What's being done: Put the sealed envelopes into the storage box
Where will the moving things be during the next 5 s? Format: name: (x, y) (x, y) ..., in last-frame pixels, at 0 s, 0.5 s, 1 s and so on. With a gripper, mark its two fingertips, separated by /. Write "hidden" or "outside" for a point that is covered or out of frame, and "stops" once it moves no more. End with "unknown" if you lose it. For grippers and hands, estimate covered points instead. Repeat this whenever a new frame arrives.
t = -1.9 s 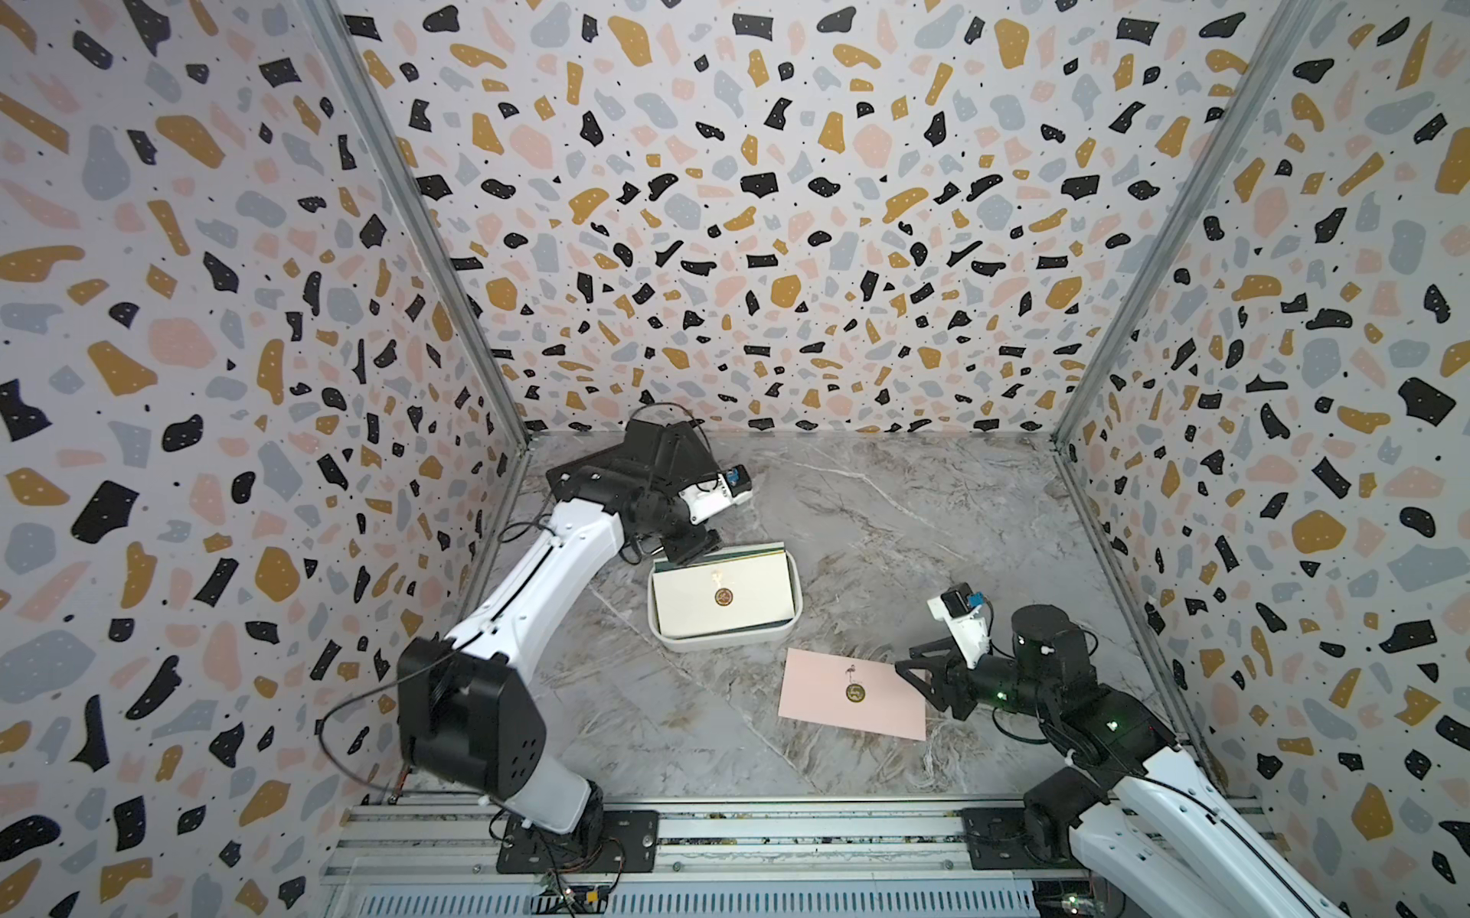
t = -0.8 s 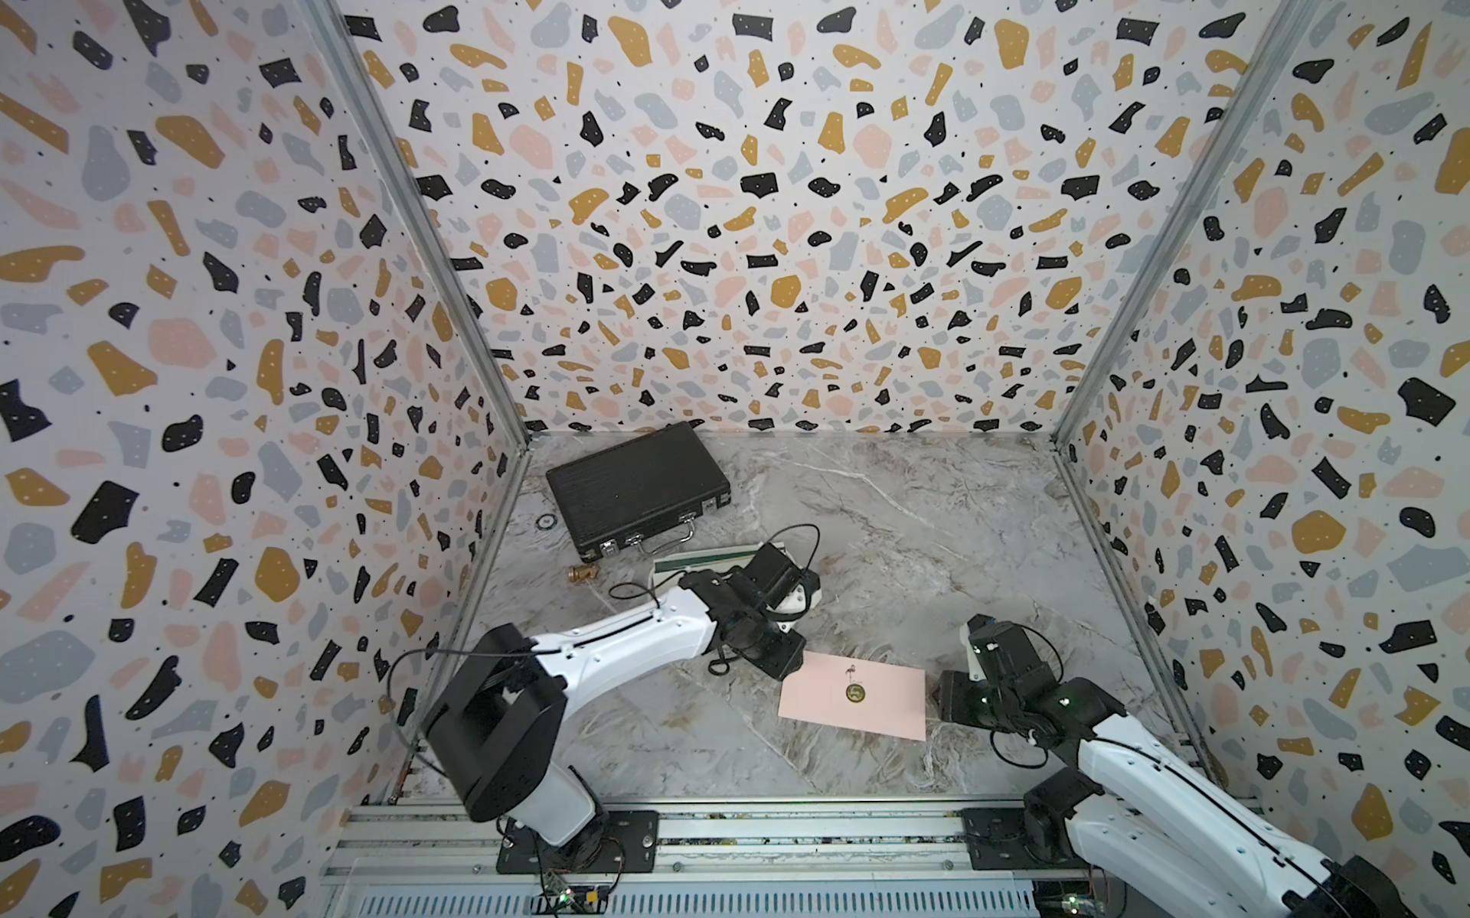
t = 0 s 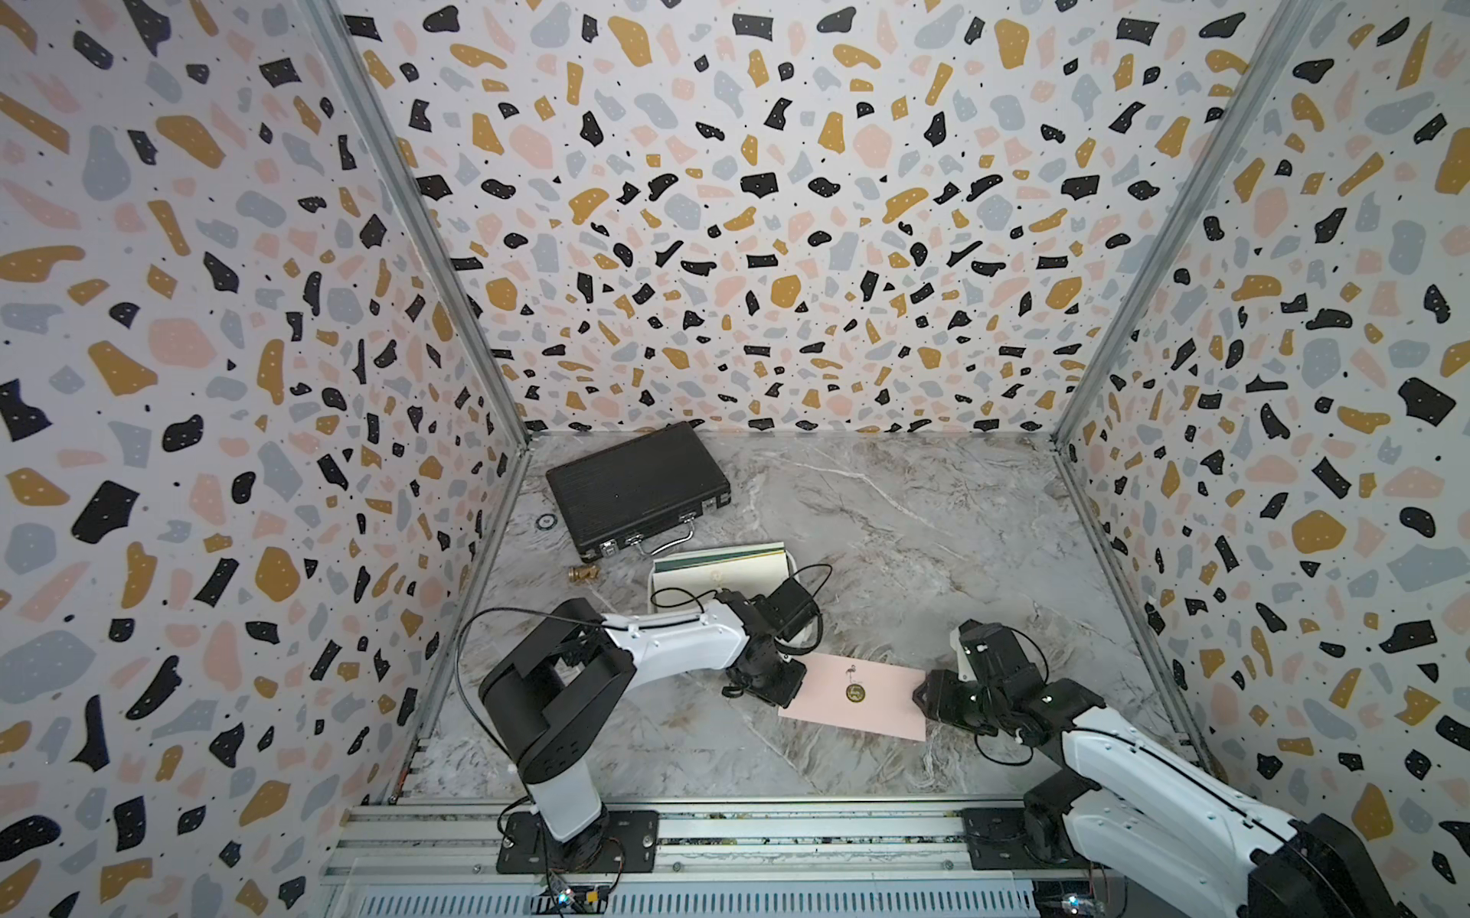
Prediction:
pink sealed envelope: (852, 693) (852, 689) (852, 686) (856, 677) (858, 668) (849, 657) (826, 668) (811, 684) (802, 677) (759, 640) (726, 599)
left gripper: (786, 705)/(799, 686) (786, 705)/(799, 686) (786, 705)/(799, 686) (786, 705)/(799, 686) (782, 709)/(797, 690) (777, 694)/(798, 670) (790, 684)/(807, 664) (805, 690)/(813, 678) (800, 680)/(807, 673) (758, 651)/(767, 640) (720, 612)/(726, 603)
right gripper: (923, 682)/(914, 698) (914, 683)/(914, 700) (905, 683)/(914, 701) (898, 673)/(908, 688) (901, 664)/(905, 675) (896, 662)/(899, 670) (884, 671)/(886, 679) (880, 682)/(882, 691) (881, 679)/(882, 690) (888, 666)/(882, 686) (889, 666)/(882, 686)

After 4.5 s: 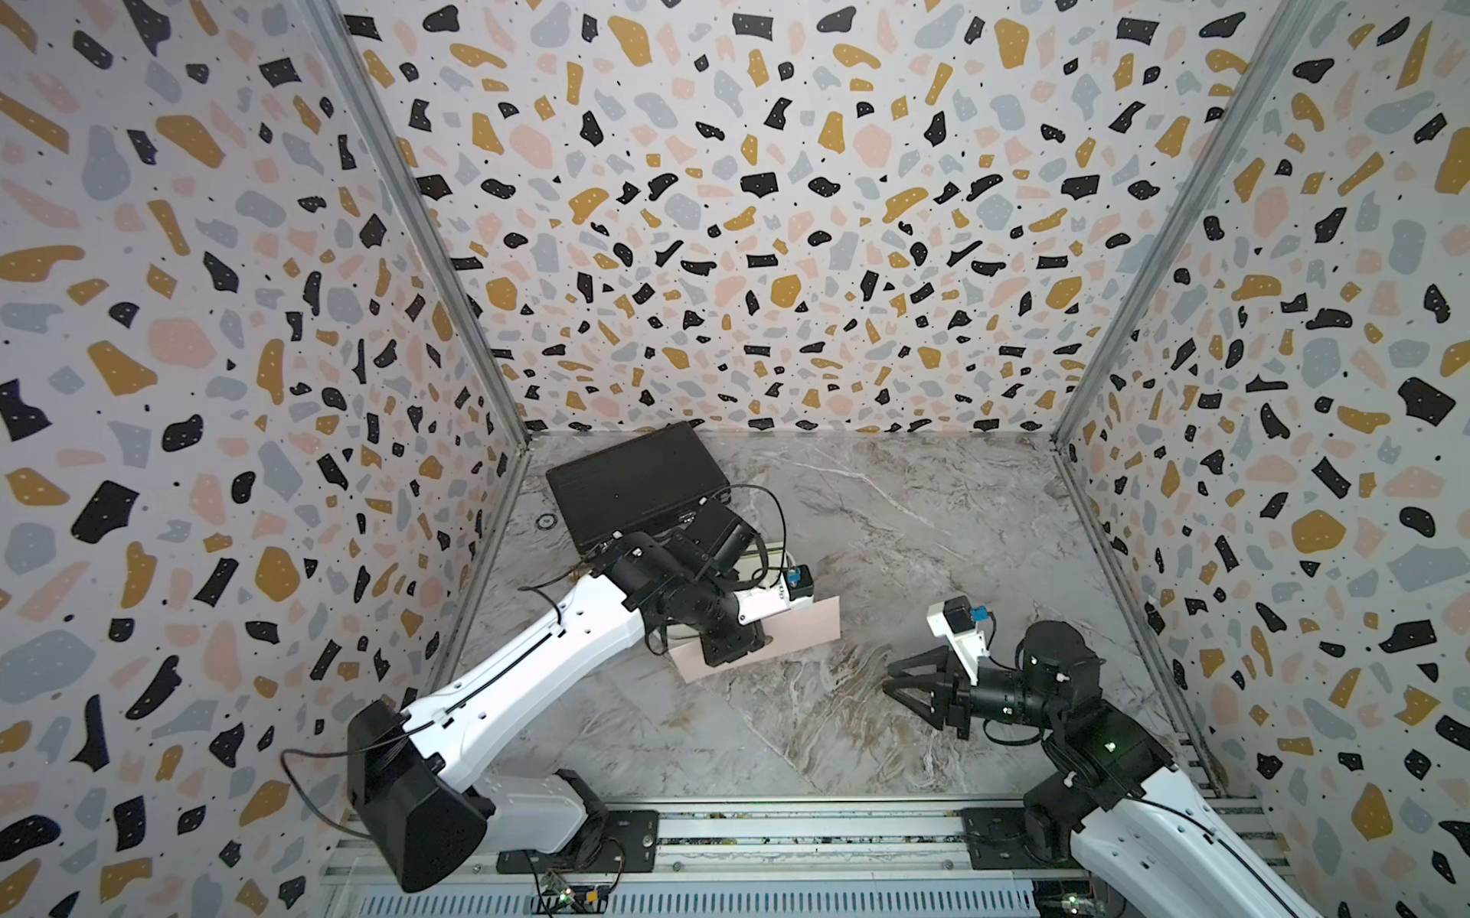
pink sealed envelope: (756, 638) (726, 599) stops
left gripper: (756, 649)/(765, 638) (720, 612)/(727, 603) (723, 611)/(729, 601) (727, 609)/(732, 600) (727, 588)/(742, 572) (727, 538)/(745, 511) (712, 515)/(728, 495) (739, 546)/(760, 541) (760, 561)/(779, 558) (771, 569)/(787, 567) (775, 580)/(791, 577)

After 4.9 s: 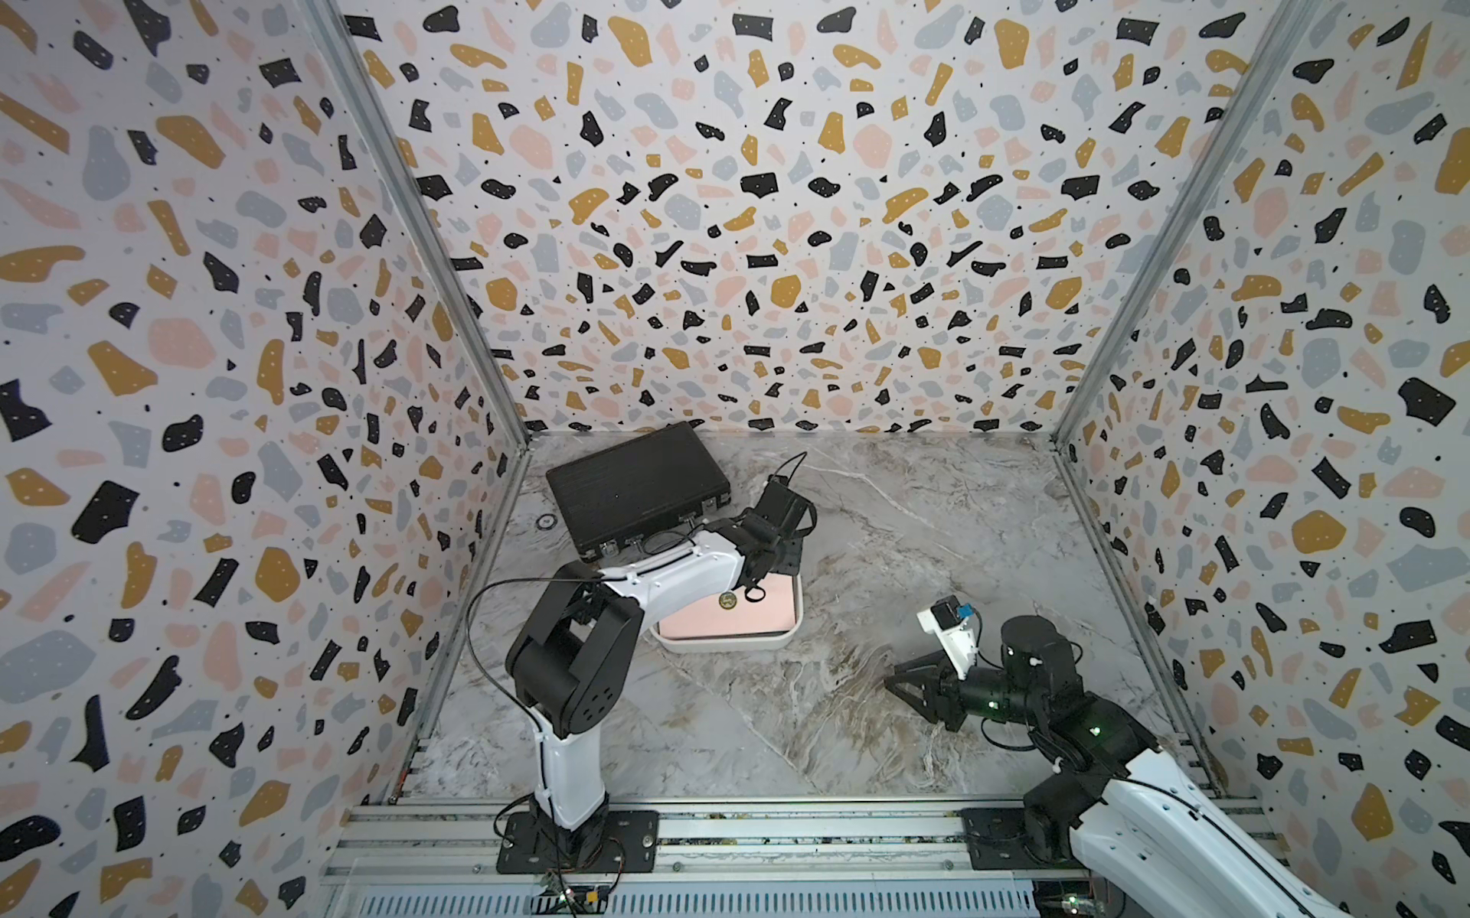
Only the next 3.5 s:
left gripper: (776, 576)/(792, 574) (773, 589)/(789, 587) (770, 590)/(786, 588) (642, 594)/(694, 588) (571, 597)/(645, 593) (569, 583)/(645, 583) (570, 569)/(642, 569) (570, 567)/(641, 567)
right gripper: (891, 666)/(884, 686) (893, 666)/(884, 686) (893, 666)/(884, 686) (921, 626)/(938, 633) (955, 605)/(996, 602) (971, 595)/(1019, 592) (968, 573)/(1028, 572) (965, 569)/(1031, 567)

